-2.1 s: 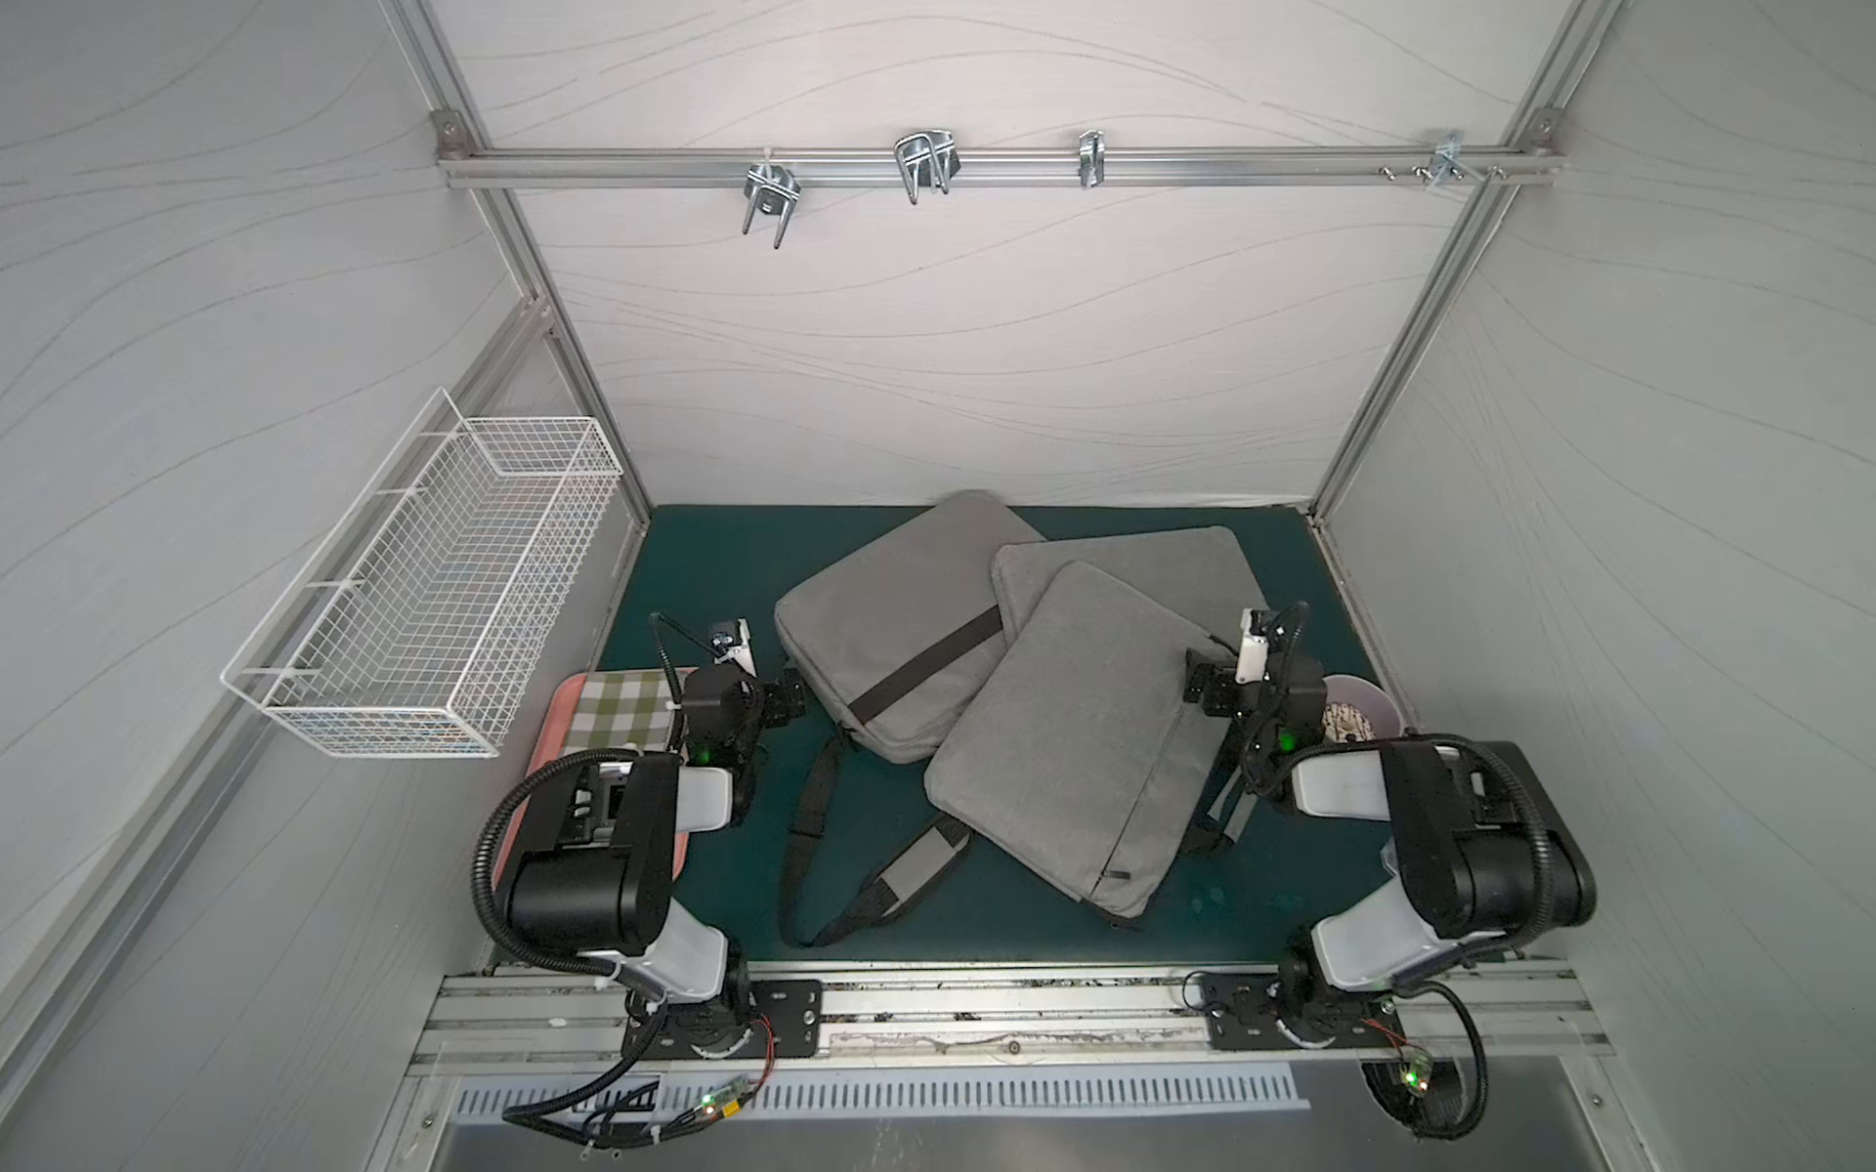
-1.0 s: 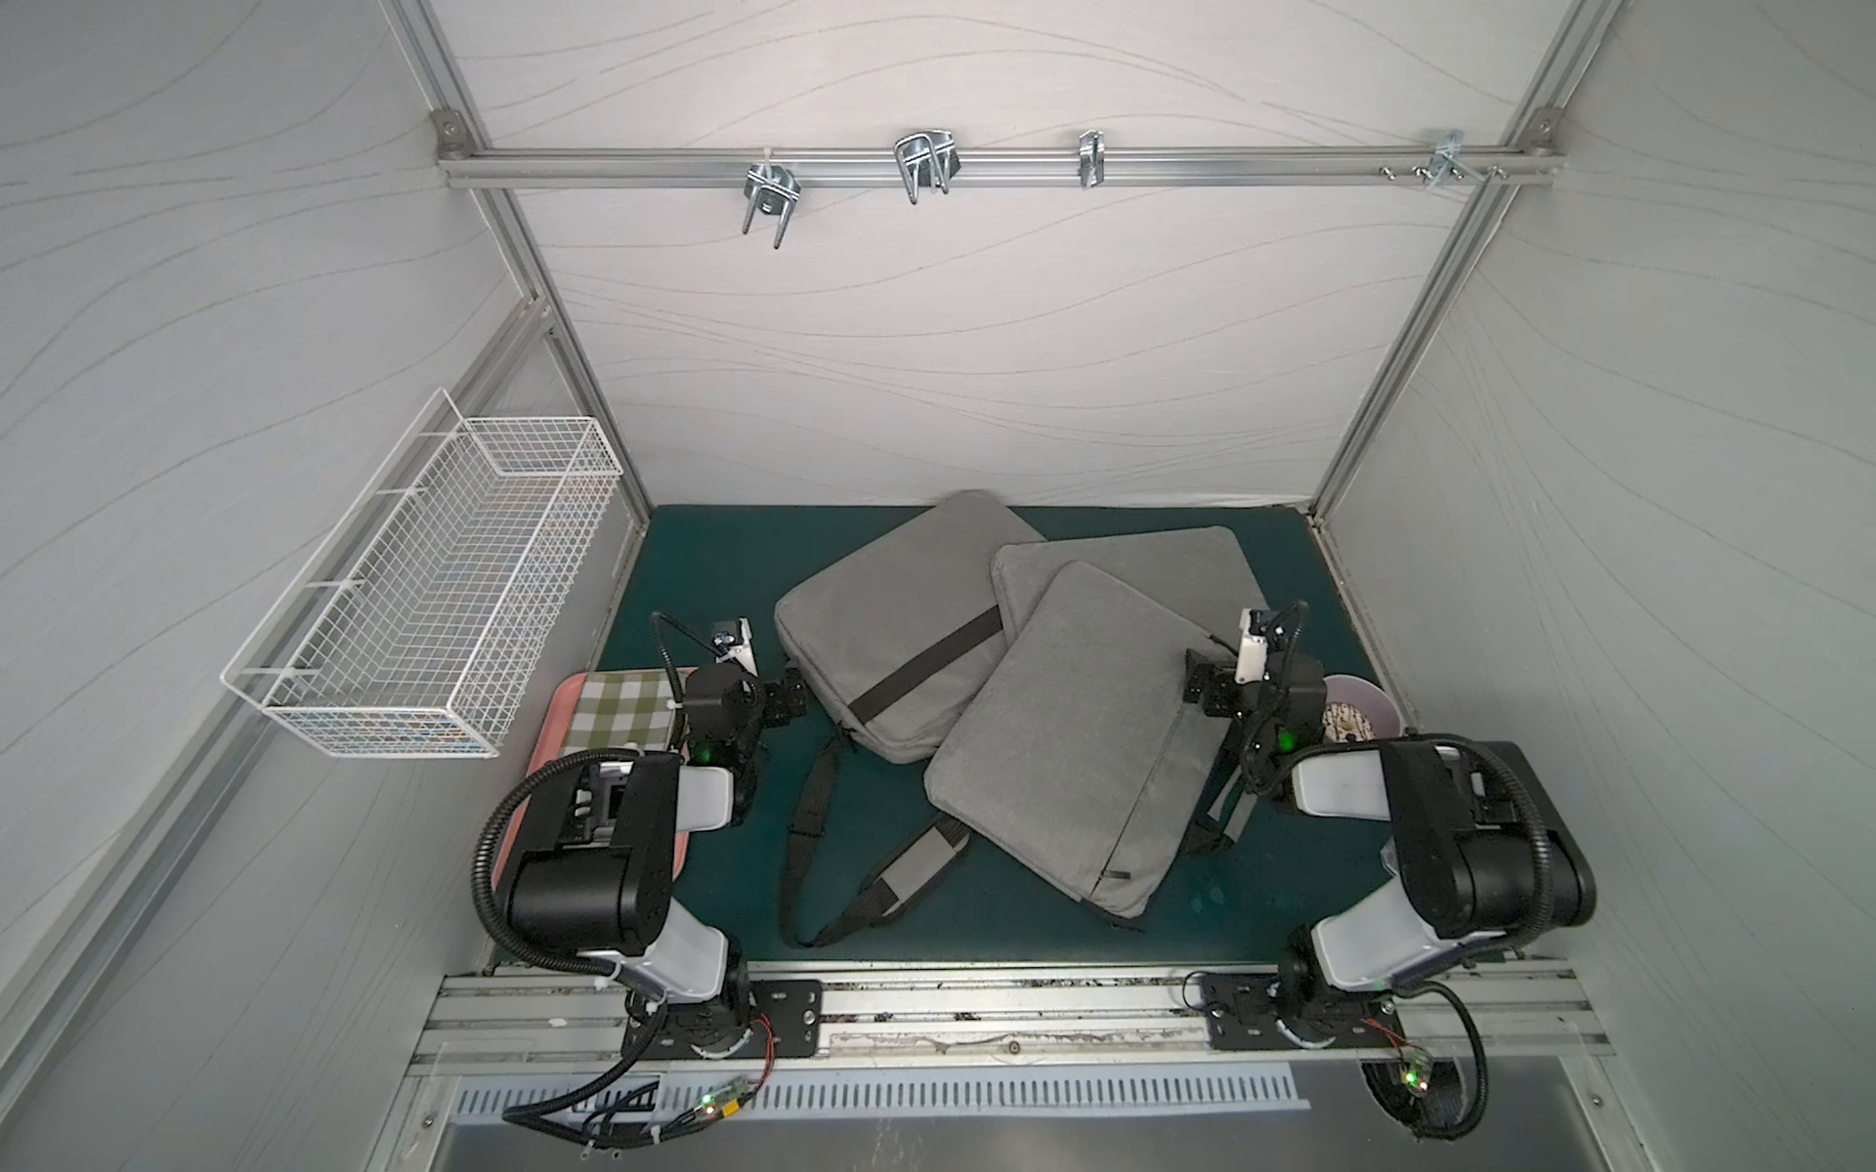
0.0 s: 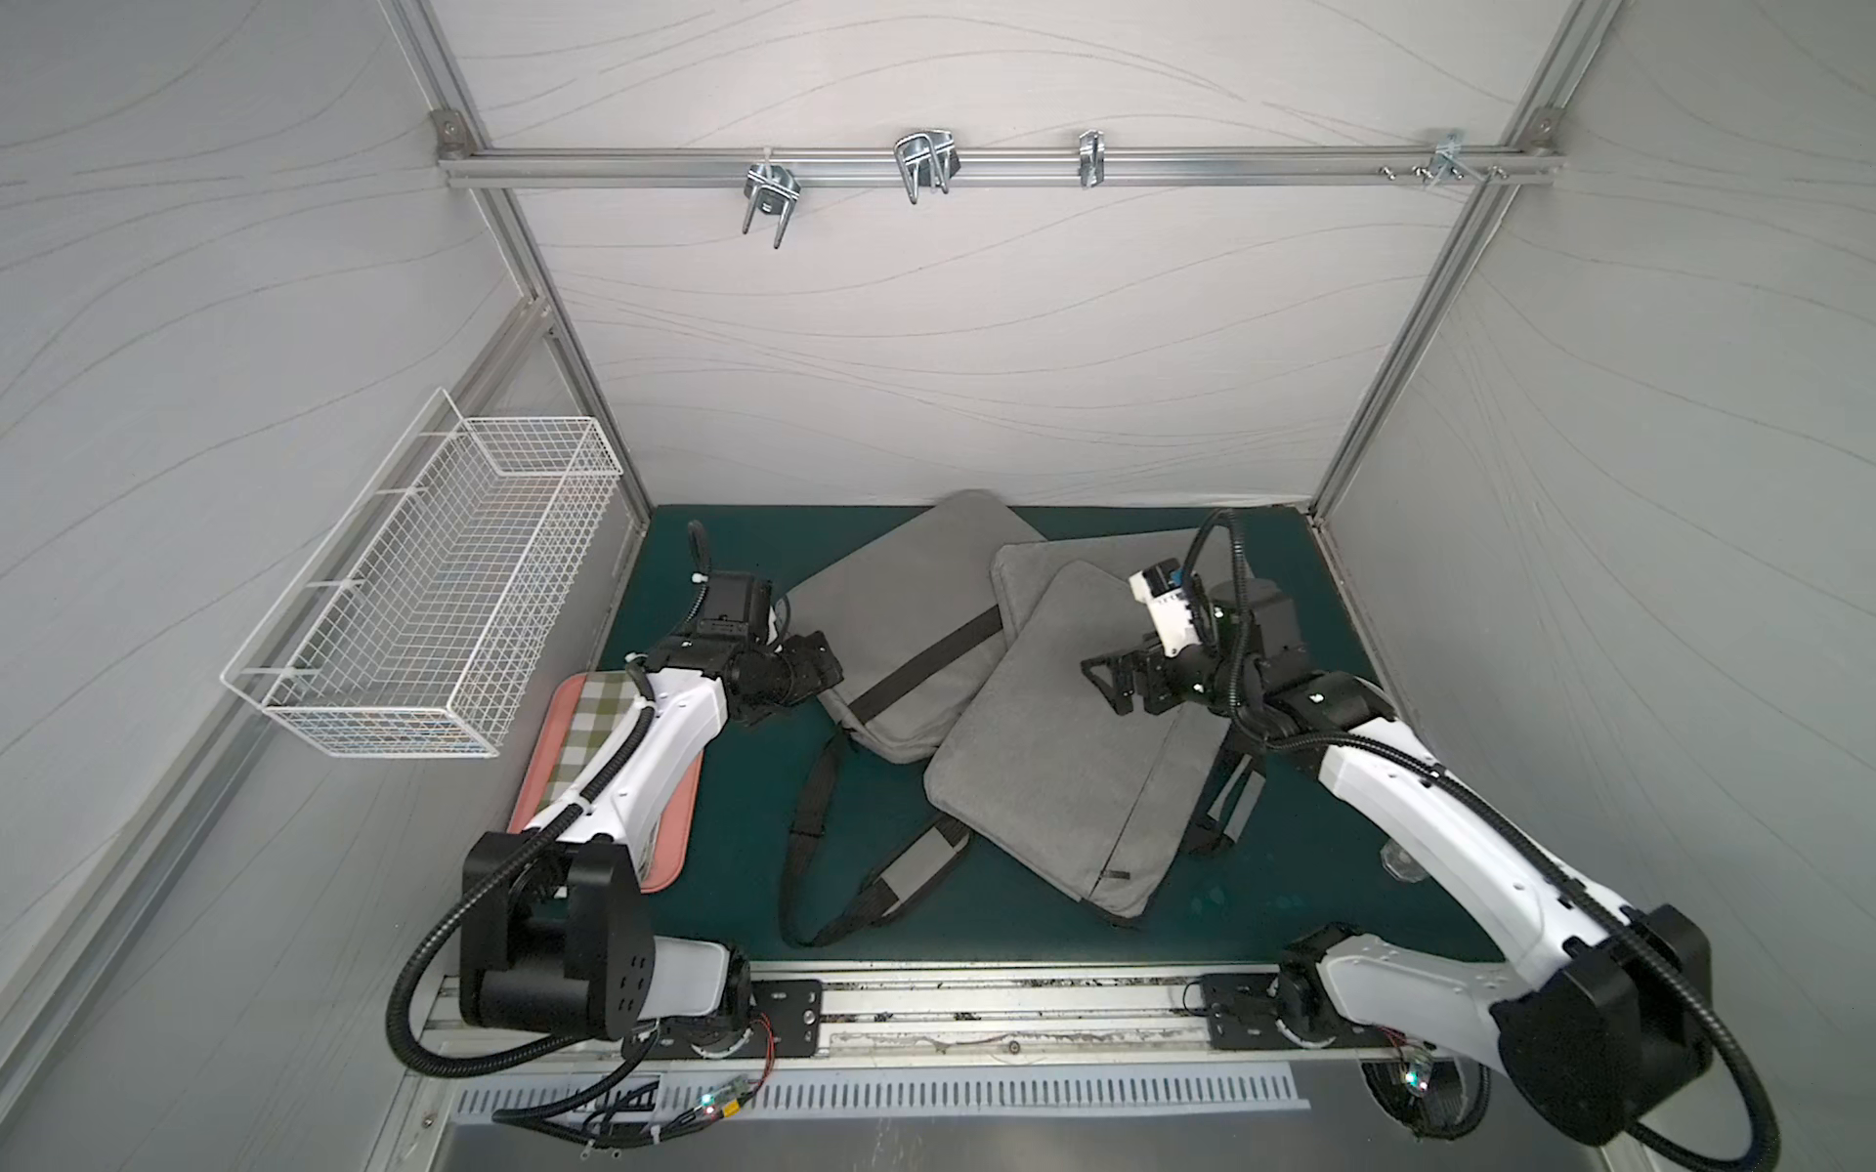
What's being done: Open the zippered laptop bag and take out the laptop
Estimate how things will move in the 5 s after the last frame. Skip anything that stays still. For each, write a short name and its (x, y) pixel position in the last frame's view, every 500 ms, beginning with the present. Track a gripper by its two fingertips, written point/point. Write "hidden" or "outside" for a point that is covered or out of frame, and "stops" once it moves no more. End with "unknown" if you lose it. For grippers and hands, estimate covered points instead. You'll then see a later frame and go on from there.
robot's left gripper: (781, 697)/(837, 668) (808, 716)/(846, 687) (838, 695)/(843, 691) (835, 689)/(837, 687) (795, 677)/(797, 676) (767, 695)/(769, 694) (768, 706)/(770, 705) (770, 711)/(772, 710) (777, 715)/(779, 714) (784, 719)/(786, 718) (815, 722)/(817, 721)
robot's right gripper: (1087, 663)/(1144, 638) (1021, 683)/(1083, 658) (1005, 638)/(1060, 617) (1023, 625)/(1065, 606) (1049, 617)/(1086, 599) (1022, 618)/(1068, 603) (946, 668)/(1000, 680) (954, 654)/(1003, 687) (960, 670)/(978, 686) (973, 673)/(973, 673) (978, 619)/(978, 619)

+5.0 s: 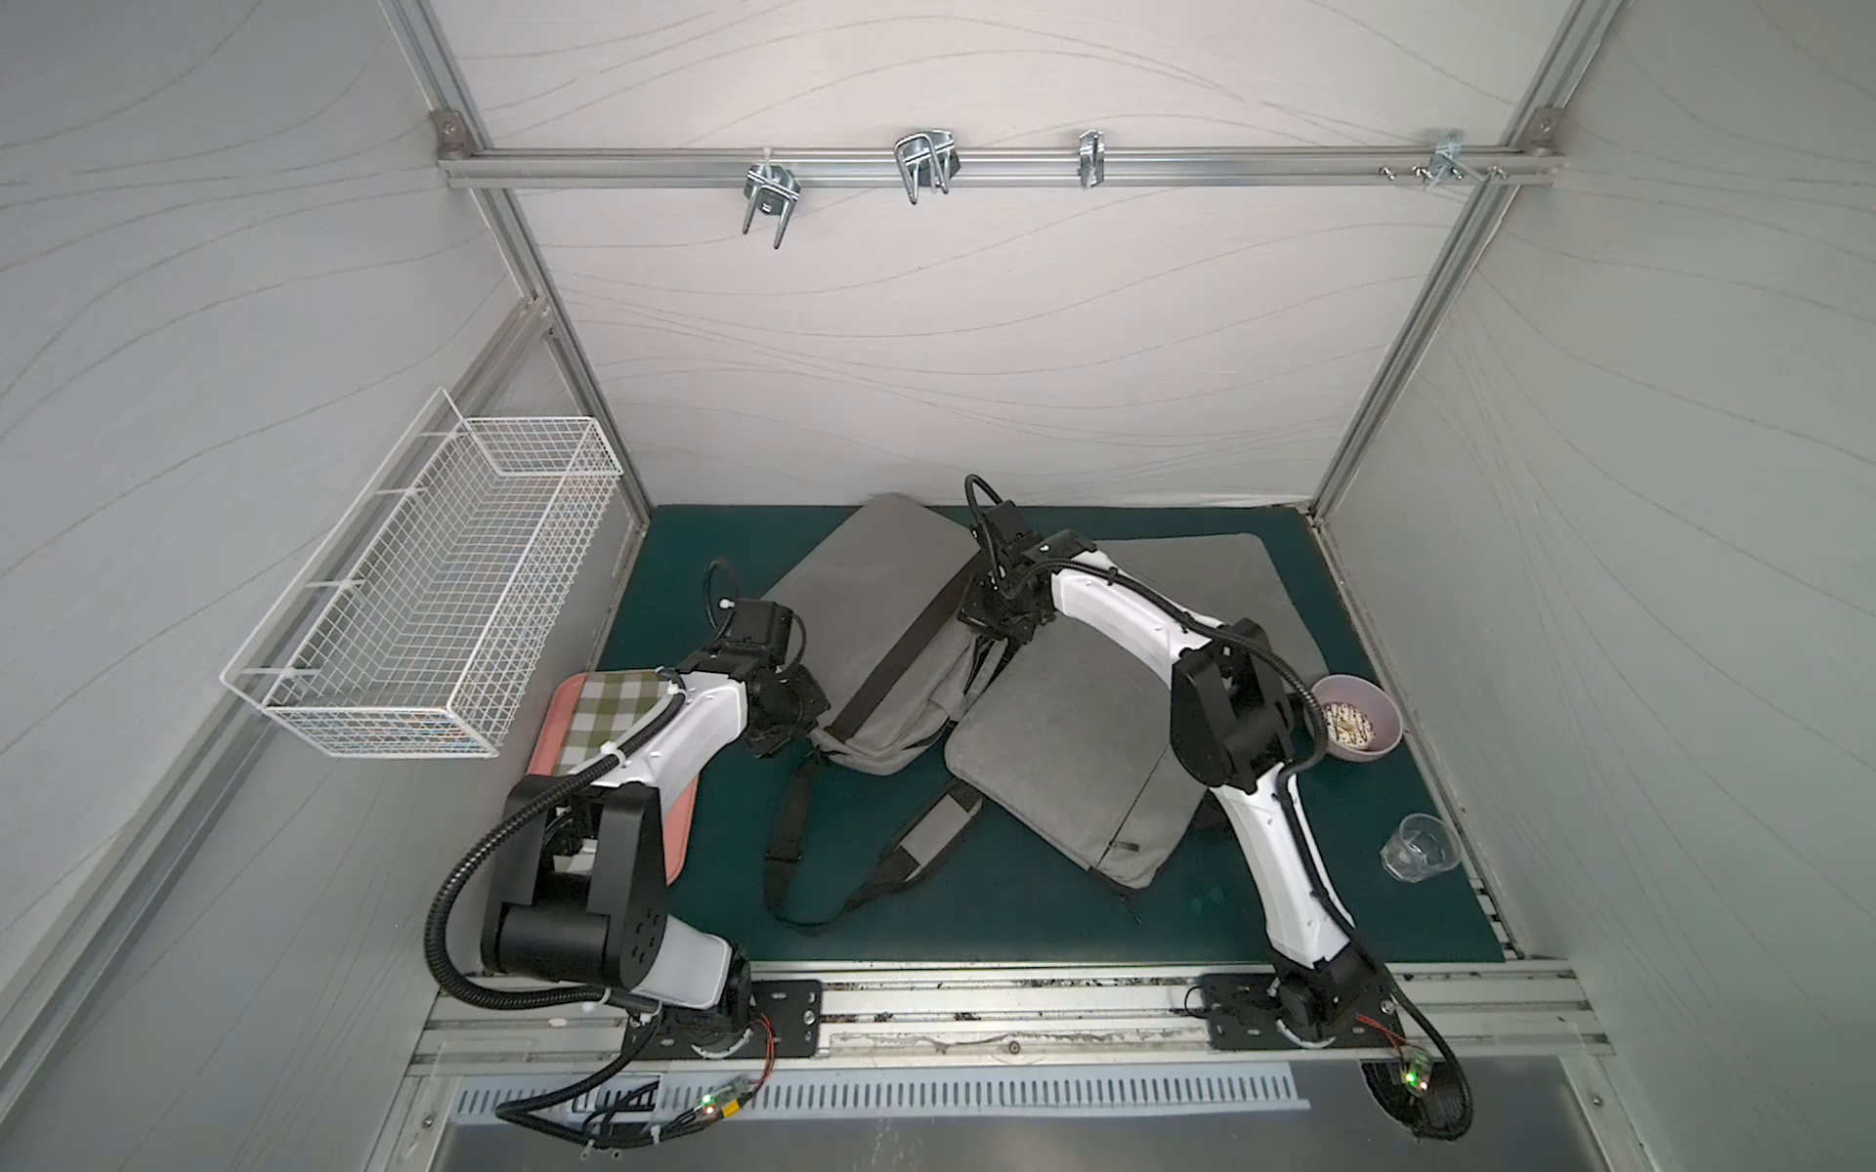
robot's left gripper: (812, 723)/(814, 722) (830, 721)/(831, 720) (828, 722)/(829, 721) (823, 720)/(824, 719) (806, 717)/(808, 716) (761, 690)/(763, 689) (739, 717)/(740, 716) (759, 685)/(761, 685) (774, 671)/(775, 671) (770, 672)/(798, 662) (750, 724)/(798, 699)
robot's right gripper: (978, 623)/(979, 623) (975, 614)/(975, 614) (995, 580)/(1031, 589) (990, 583)/(1026, 595) (1000, 606)/(1001, 607) (982, 582)/(982, 582) (954, 604)/(954, 604) (984, 633)/(985, 633) (967, 621)/(1002, 612) (888, 732)/(915, 679) (847, 766)/(862, 707)

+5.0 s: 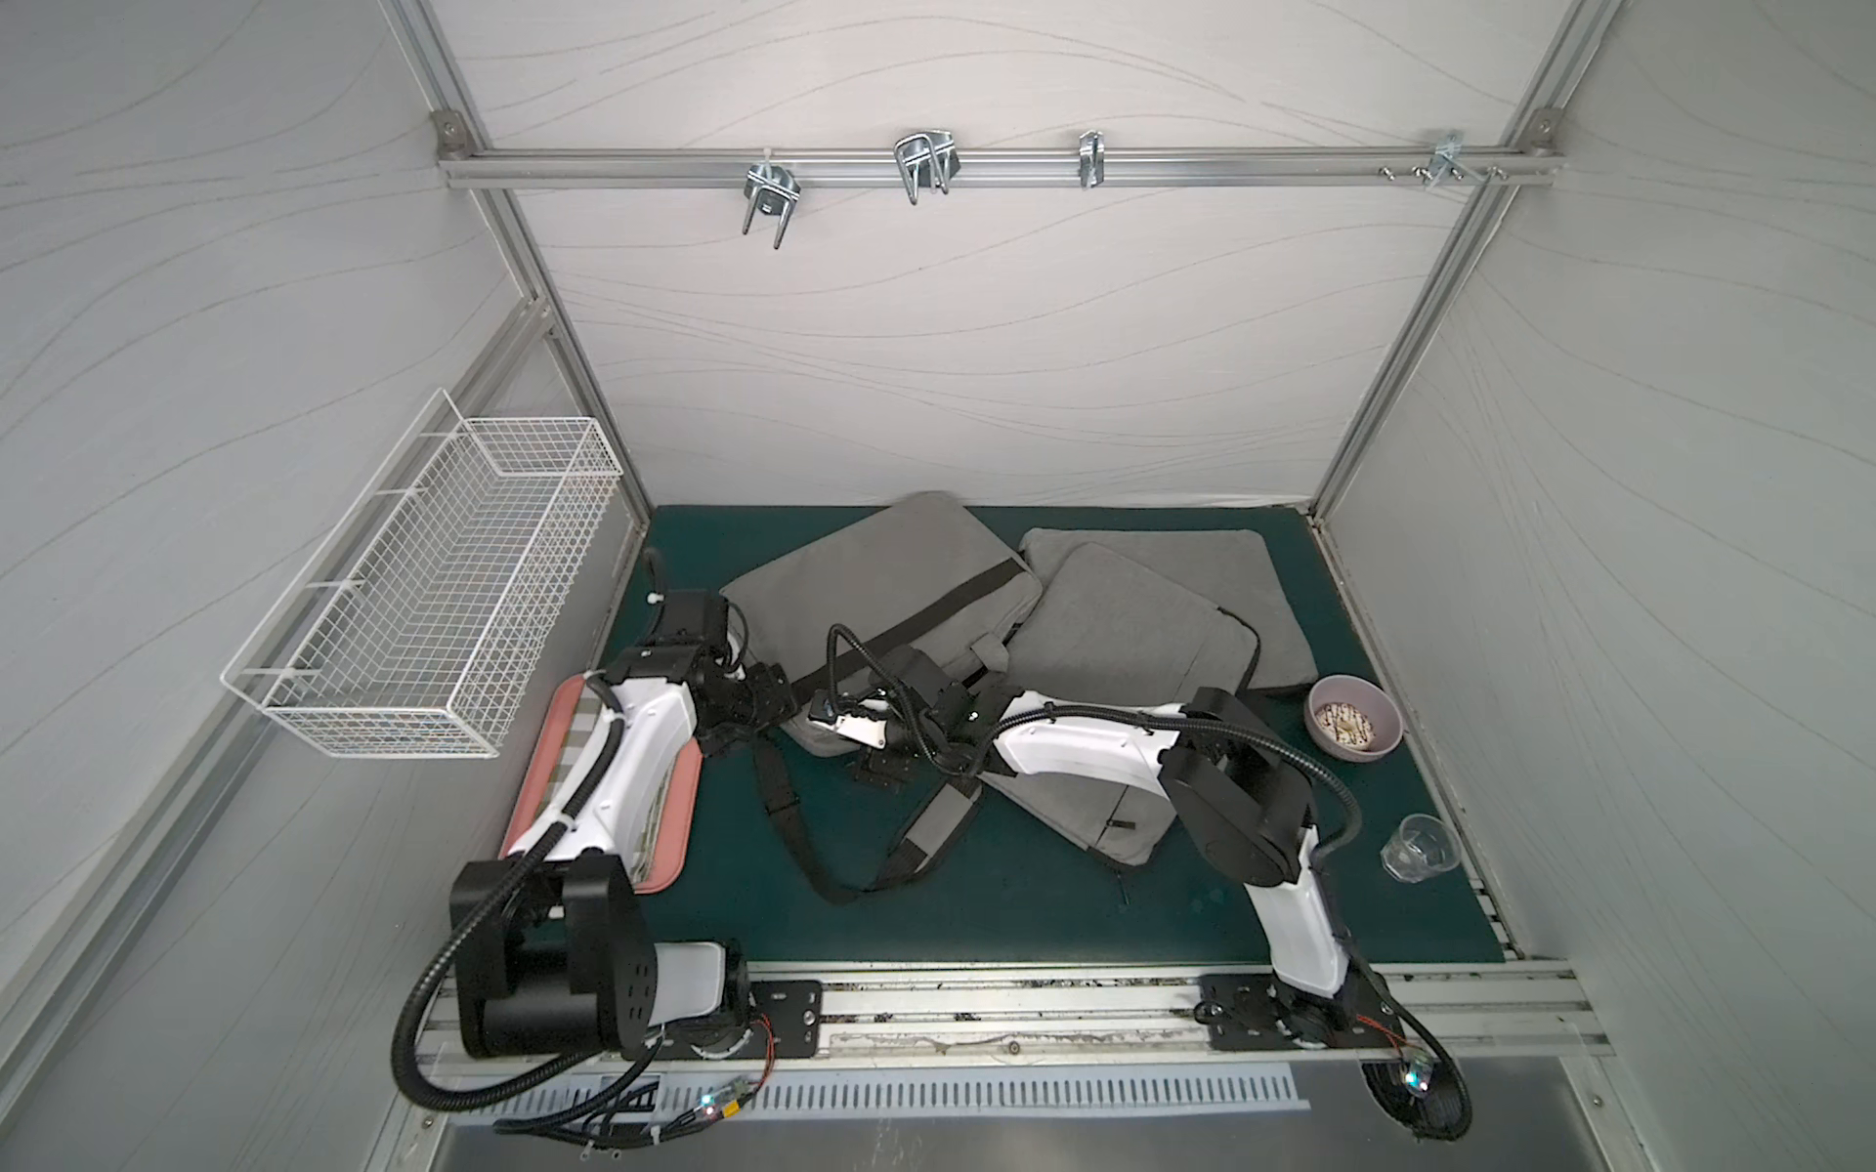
robot's left gripper: (753, 733)/(800, 707) (783, 804)/(814, 776) (771, 793)/(796, 771) (704, 739)/(736, 719) (710, 756)/(752, 732) (794, 739)/(815, 729) (804, 712)/(822, 708) (811, 701)/(813, 701) (801, 707)/(802, 707) (808, 720)/(808, 720) (817, 737)/(818, 737)
robot's right gripper: (847, 764)/(861, 705) (848, 733)/(855, 707) (858, 706)/(858, 705) (872, 702)/(872, 702) (878, 683)/(879, 683) (883, 679)/(883, 679) stops

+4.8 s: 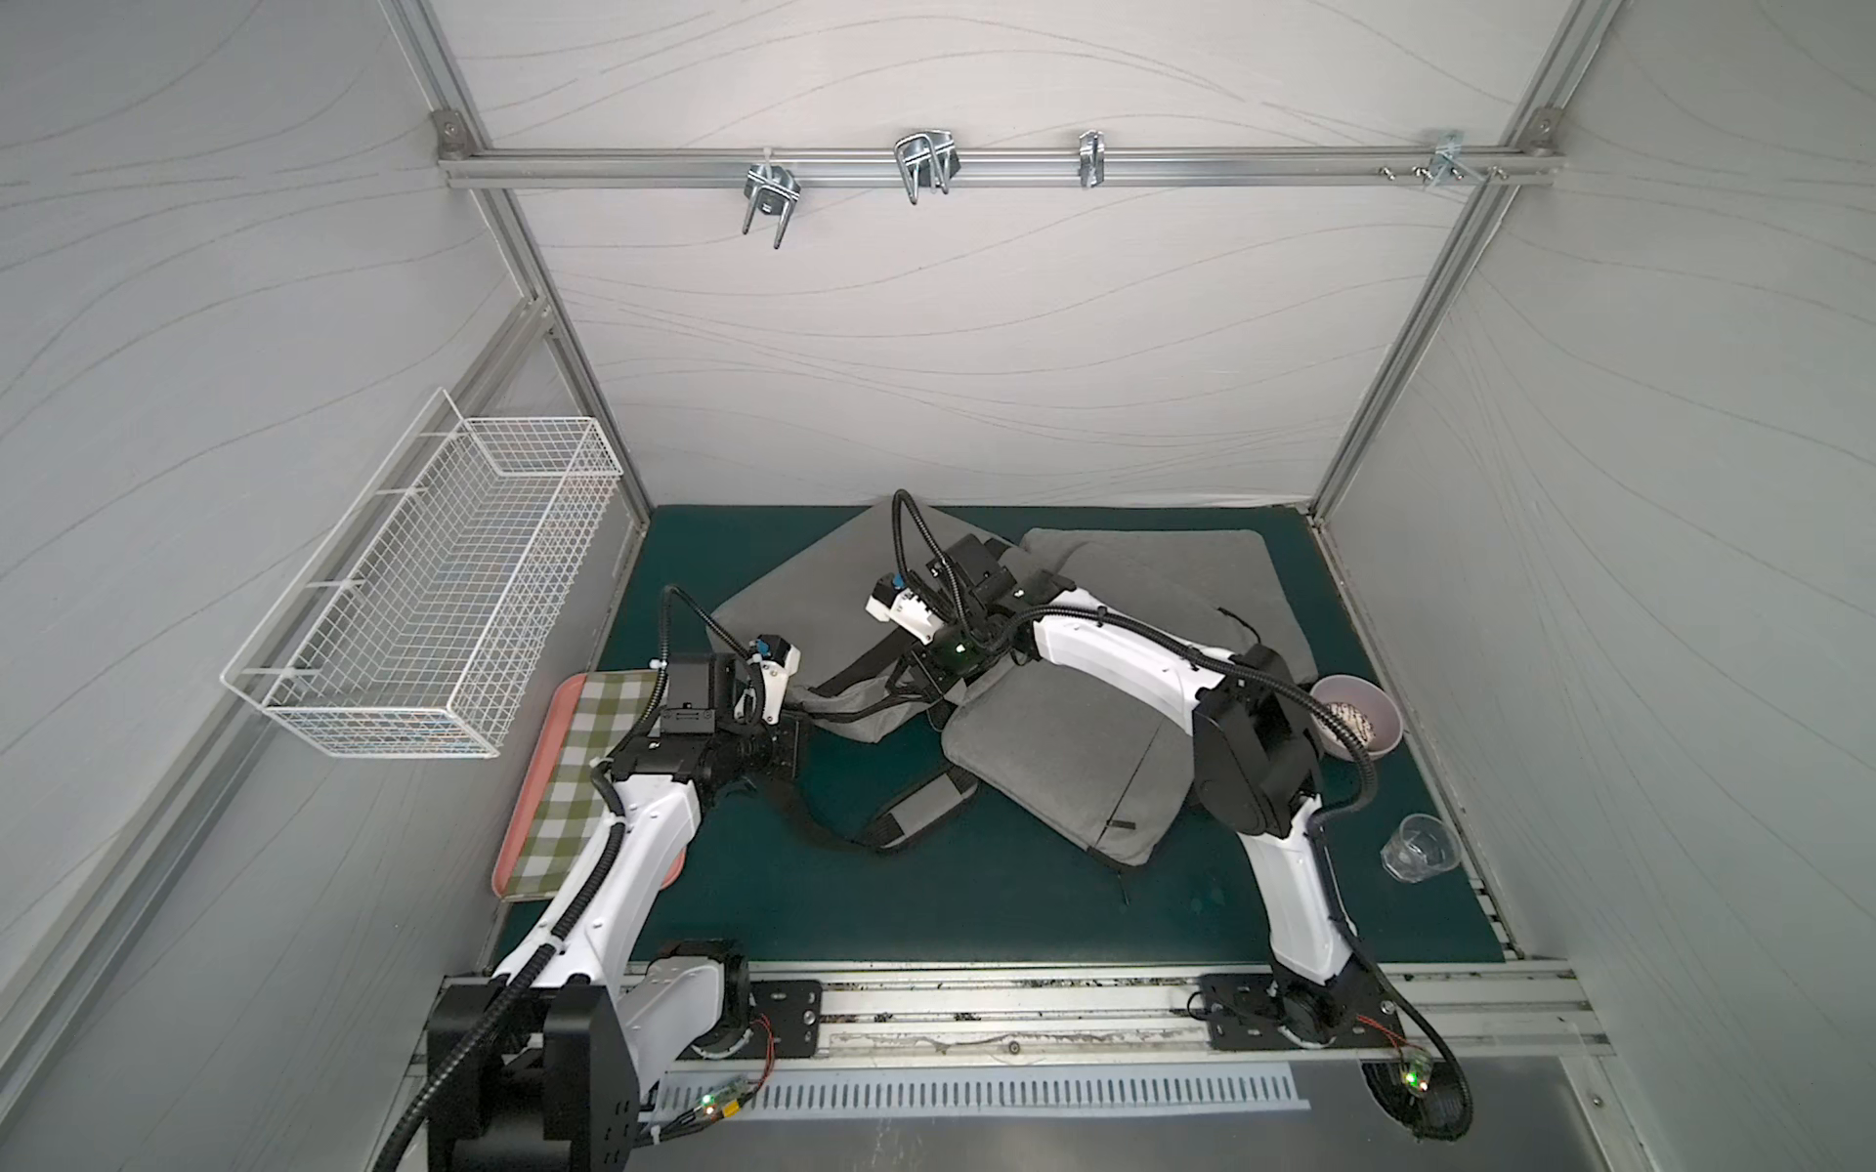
robot's left gripper: (812, 729)/(813, 729) (813, 747)/(816, 748) (796, 744)/(816, 747) (817, 742)/(835, 739) (797, 726)/(818, 721) (776, 728)/(797, 725) (763, 722)/(787, 717) (812, 759)/(831, 753) (819, 722)/(836, 717) stops

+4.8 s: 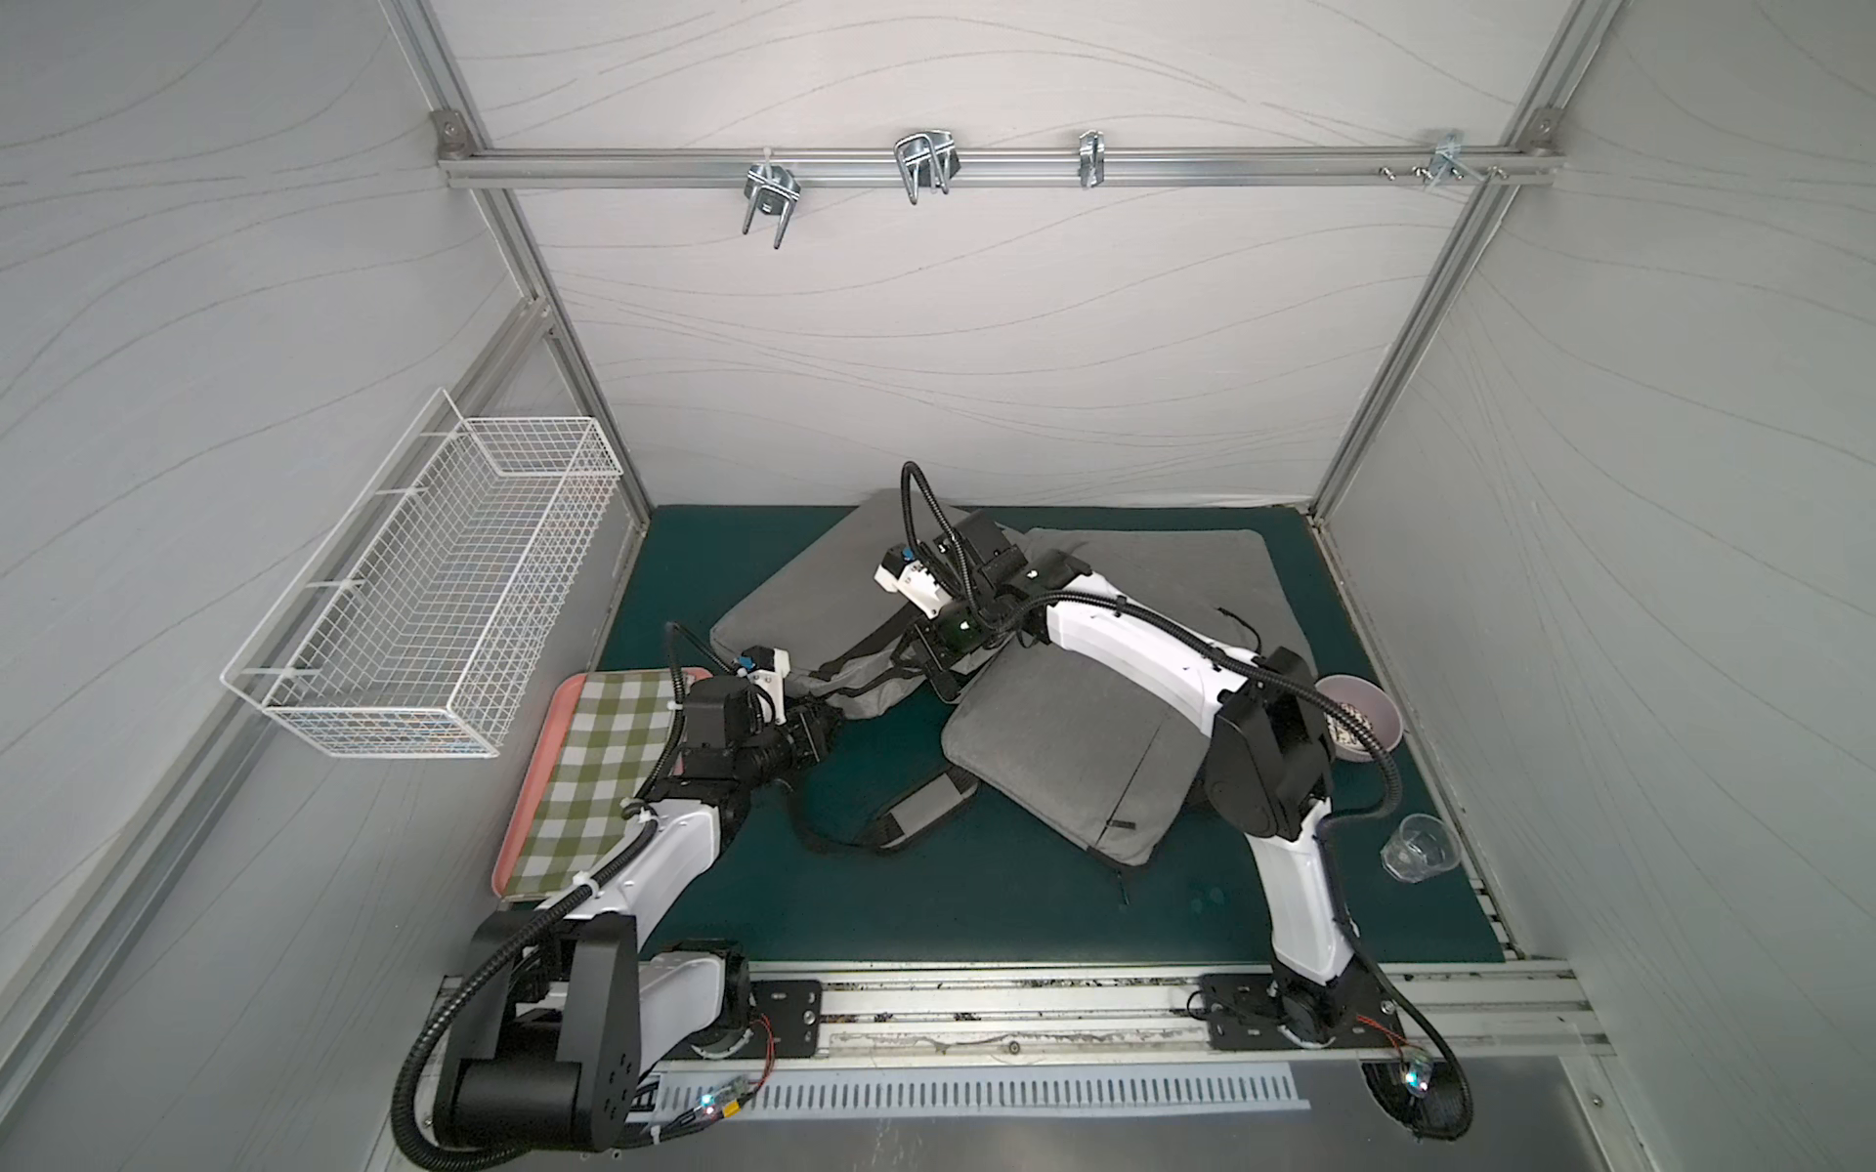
robot's left gripper: (828, 717)/(844, 714) (830, 705)/(837, 704) (829, 711)/(830, 711) (835, 728)/(835, 728) (847, 735)/(848, 735) (871, 740)/(872, 740) (908, 740)/(913, 741) (890, 733)/(918, 735) (808, 757)/(848, 746) (809, 749)/(845, 709) (827, 737)/(844, 692)
robot's right gripper: (897, 654)/(897, 654) (896, 653)/(896, 653) (895, 650)/(895, 650) (897, 655)/(897, 655) (900, 664)/(900, 664) (896, 682)/(896, 682) (902, 698)/(902, 698) stops

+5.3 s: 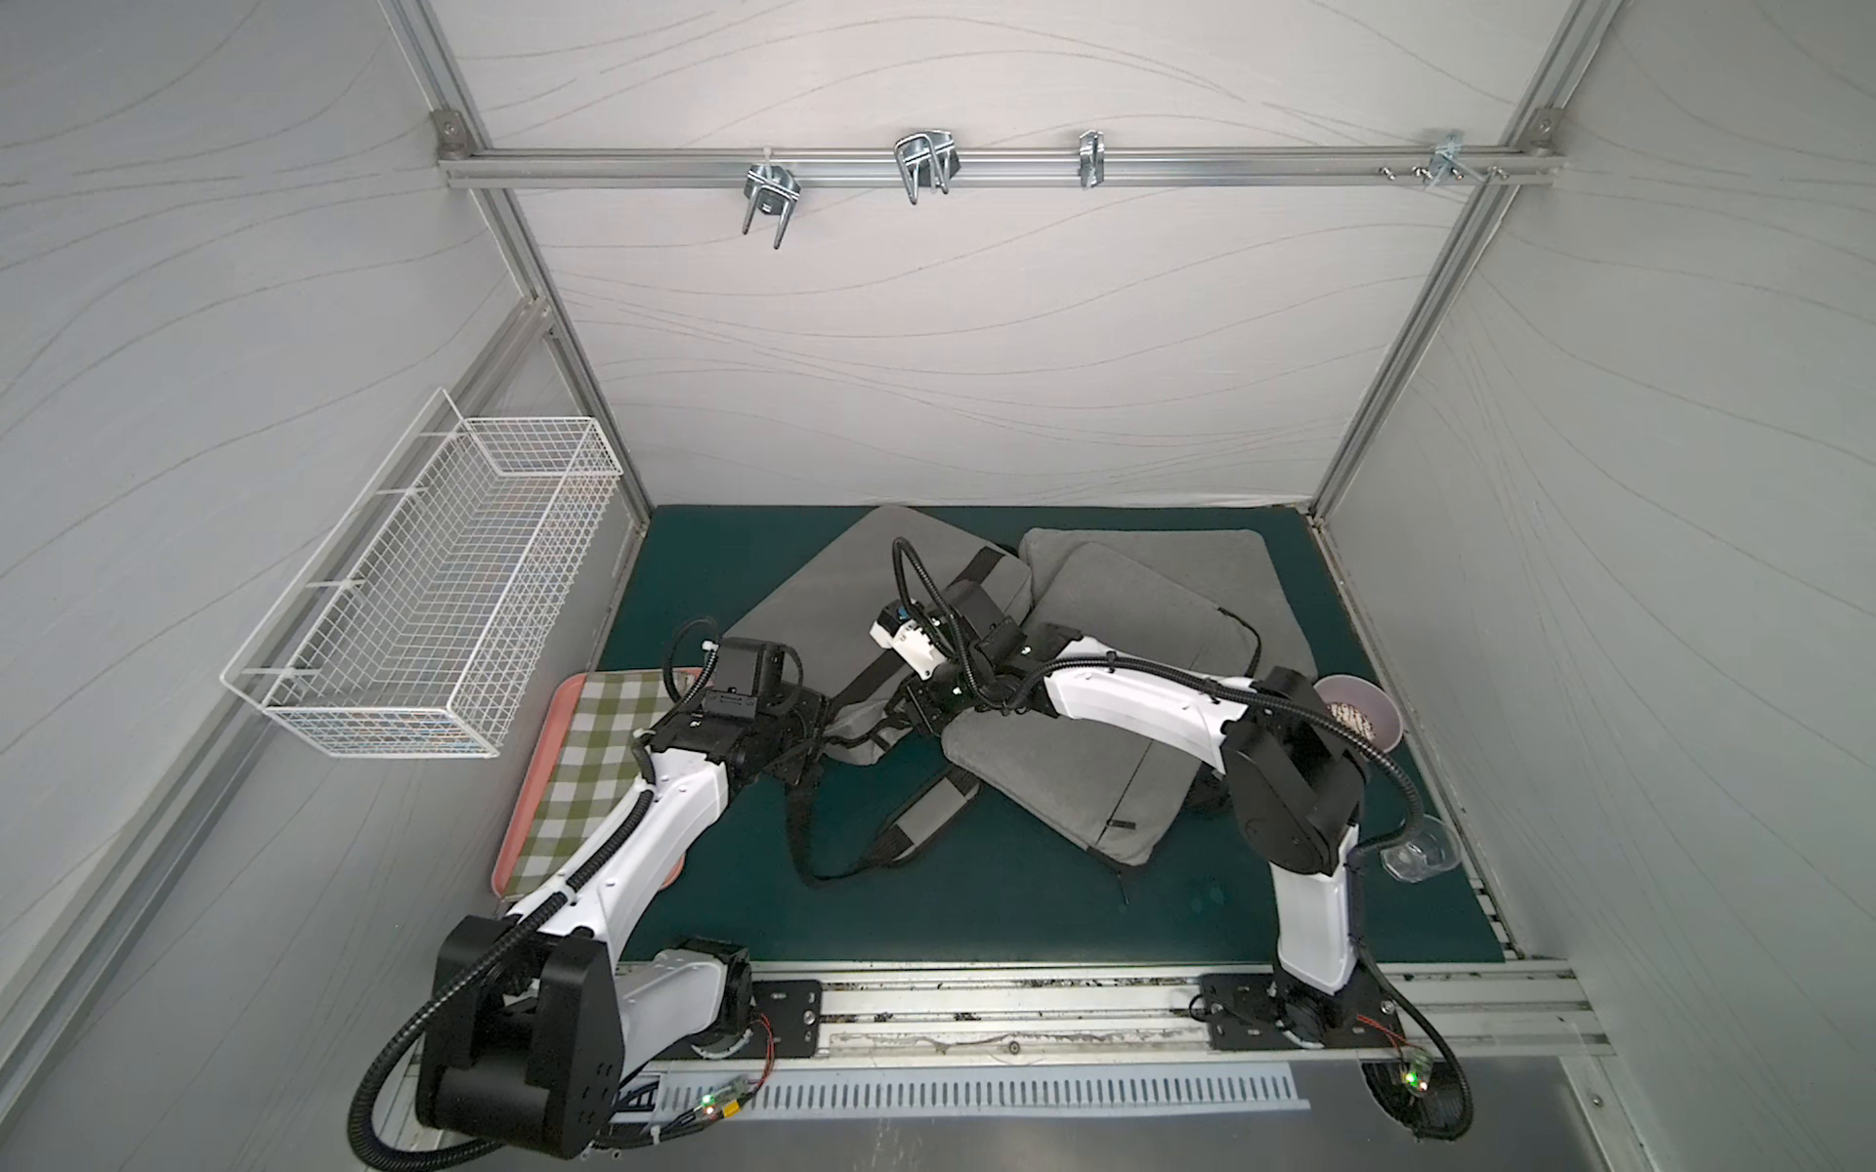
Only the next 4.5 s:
robot's left gripper: (821, 738)/(831, 705) (818, 713)/(819, 712) (812, 701)/(813, 700) (813, 700)/(814, 699) (813, 700)/(813, 699) (813, 701)/(813, 700) (799, 693)/(799, 692) (781, 689)/(782, 689) stops
robot's right gripper: (887, 708)/(887, 708) (877, 712)/(880, 710) (861, 771)/(875, 751) (848, 764)/(862, 748) (842, 740)/(853, 730) (842, 724)/(842, 724) (875, 713)/(875, 713) (922, 687)/(922, 687) (933, 673)/(933, 672) (989, 665)/(989, 665)

